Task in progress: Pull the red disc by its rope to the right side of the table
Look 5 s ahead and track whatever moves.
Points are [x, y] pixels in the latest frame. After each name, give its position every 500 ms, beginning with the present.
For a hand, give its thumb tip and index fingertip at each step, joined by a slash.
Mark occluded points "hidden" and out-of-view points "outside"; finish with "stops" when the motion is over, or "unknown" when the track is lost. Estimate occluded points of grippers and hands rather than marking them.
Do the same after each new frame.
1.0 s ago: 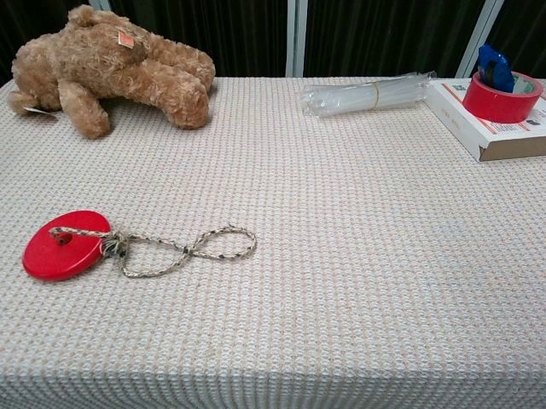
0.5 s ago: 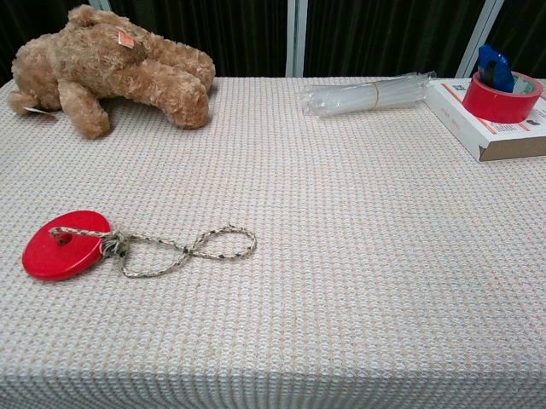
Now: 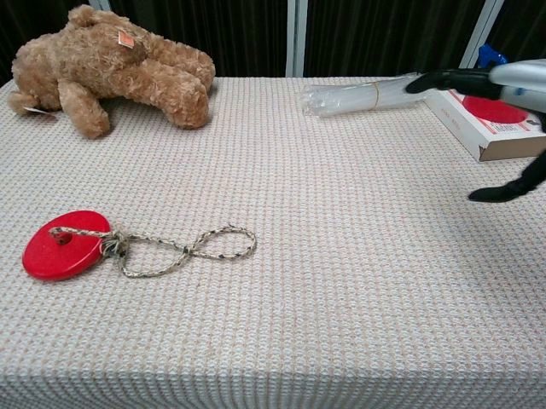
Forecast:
red disc: [67, 245] [67, 245] [67, 245] [67, 245] [67, 245] [67, 245] [67, 245] [67, 245] [67, 245] [173, 227] [330, 211]
speckled beige rope: [155, 247] [155, 247] [155, 247] [155, 247] [155, 247] [156, 247] [158, 246] [162, 244] [179, 222] [294, 189] [453, 175]
five-fingered robot hand: [471, 197]/[408, 89] [279, 242]/[198, 151] [225, 269]/[160, 194] [209, 279]/[148, 209] [199, 269]/[155, 230] [202, 256]/[183, 246] [199, 242]/[194, 245] [206, 222]/[203, 230] [253, 187]/[249, 195] [402, 136]/[394, 144] outside

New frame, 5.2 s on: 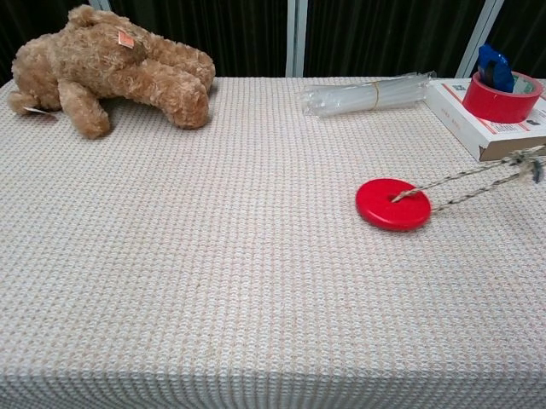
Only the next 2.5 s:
red disc: [393, 204] [483, 199] stops
speckled beige rope: [516, 169] hidden hidden [472, 133] [455, 185] [455, 188]
five-fingered robot hand: outside outside outside [447, 55]/[438, 76] [504, 147]/[445, 51] outside

